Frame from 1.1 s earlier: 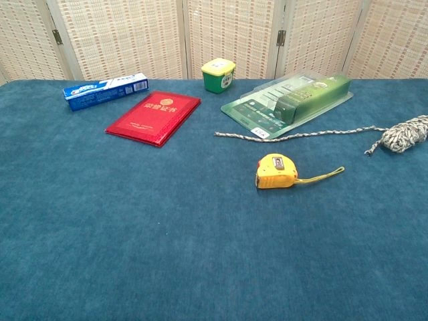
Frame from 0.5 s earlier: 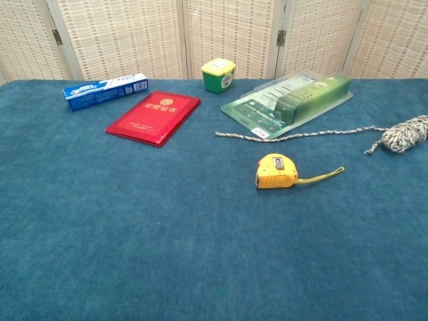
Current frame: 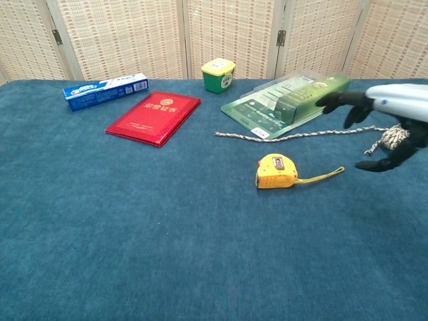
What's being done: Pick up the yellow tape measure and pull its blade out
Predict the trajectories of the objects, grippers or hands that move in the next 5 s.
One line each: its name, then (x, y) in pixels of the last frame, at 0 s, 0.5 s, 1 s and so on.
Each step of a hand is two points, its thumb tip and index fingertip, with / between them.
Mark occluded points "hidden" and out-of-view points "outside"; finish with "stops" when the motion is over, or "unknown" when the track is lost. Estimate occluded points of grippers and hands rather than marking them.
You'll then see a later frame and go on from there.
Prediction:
yellow tape measure: (277, 172) (277, 172) (277, 172) (269, 163) (242, 142) (211, 129) (182, 124) (173, 124) (170, 124) stops
left robot hand: outside outside outside outside (20, 79)/(33, 21) (56, 87)/(67, 34) (116, 102)/(122, 55) (141, 107)/(141, 65) (147, 111)/(143, 72) (150, 113)/(144, 75) (149, 119)/(141, 82)
right robot hand: (356, 165)/(317, 104) (305, 177)/(272, 134) (292, 184)/(264, 151) (280, 177)/(257, 148) (252, 155)/(232, 126) (220, 142)/(203, 113) (190, 137)/(176, 107) (180, 137)/(168, 107) (177, 136)/(167, 107) stops

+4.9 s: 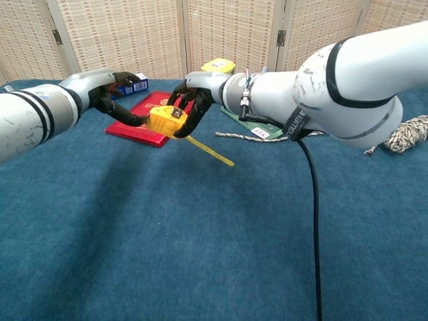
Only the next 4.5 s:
yellow tape measure: (169, 123) (169, 124) (168, 125) (171, 125) (174, 123) (177, 122) (190, 119) (212, 112) (243, 103) (268, 95)
left robot hand: (148, 119)/(140, 81) (150, 121)/(143, 85) (151, 124)/(145, 87) (148, 121)/(140, 85) (137, 116)/(135, 93) (131, 112)/(132, 105) (120, 107)/(119, 101) (96, 103)/(95, 97) (70, 95)/(69, 88) (52, 94)/(50, 87)
right robot hand: (175, 134)/(167, 106) (175, 136)/(167, 108) (174, 137)/(167, 109) (179, 137)/(171, 109) (182, 136)/(174, 108) (187, 134)/(178, 107) (202, 131)/(192, 103) (229, 124)/(216, 95) (267, 116)/(250, 87) (297, 108)/(277, 77)

